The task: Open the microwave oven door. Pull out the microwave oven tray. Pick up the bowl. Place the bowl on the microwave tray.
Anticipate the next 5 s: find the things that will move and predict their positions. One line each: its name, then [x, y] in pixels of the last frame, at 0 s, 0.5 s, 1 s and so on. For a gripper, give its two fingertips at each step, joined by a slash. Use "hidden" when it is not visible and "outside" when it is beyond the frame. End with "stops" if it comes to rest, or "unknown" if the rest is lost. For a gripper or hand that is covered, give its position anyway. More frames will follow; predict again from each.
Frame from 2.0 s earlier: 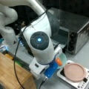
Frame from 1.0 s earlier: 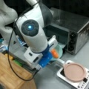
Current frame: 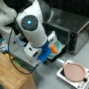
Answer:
light green bowl: [54, 48] [53, 46] [52, 44] [52, 42] [52, 41] [53, 37] [52, 35] [52, 36] [53, 36] [52, 36] [52, 36]
orange toy carrot: [54, 49] [53, 48] [52, 45] [53, 43] [53, 42] [54, 39] [53, 36] [53, 37] [54, 36] stops
gripper: [45, 53]/[45, 53] [44, 51]/[44, 51] [44, 50]/[44, 49] [44, 47]/[44, 46] [45, 46]/[45, 46] [46, 43]/[46, 42] [46, 39]/[46, 38] [45, 40]/[45, 40] [47, 40]/[47, 39] [46, 41]/[48, 39] [43, 42]/[50, 35]

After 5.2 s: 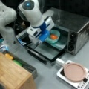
gripper: [42, 41]/[49, 34] [39, 41]/[47, 33] [40, 48]/[47, 39] [43, 56]/[49, 47] [43, 57]/[50, 48] [44, 59]/[50, 49] [45, 60]/[51, 50] [46, 62]/[52, 52] [48, 63]/[53, 53] [49, 63]/[54, 53] [50, 62]/[55, 52]

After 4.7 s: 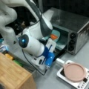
gripper: [49, 63]/[54, 53] [51, 61]/[56, 51] stops

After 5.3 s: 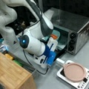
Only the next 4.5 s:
glass oven door: [45, 49] [45, 49] [45, 49] [45, 48] [46, 46] [46, 43] [48, 40] [51, 37] [54, 35] [54, 35]
gripper: [51, 61]/[56, 51] [51, 61]/[56, 51] [51, 61]/[56, 51] [51, 59]/[56, 48] [52, 55]/[56, 45] [53, 51]/[58, 41] [56, 47]/[61, 37] [60, 38]/[67, 29] [61, 33]/[69, 24] [53, 42]/[62, 34]

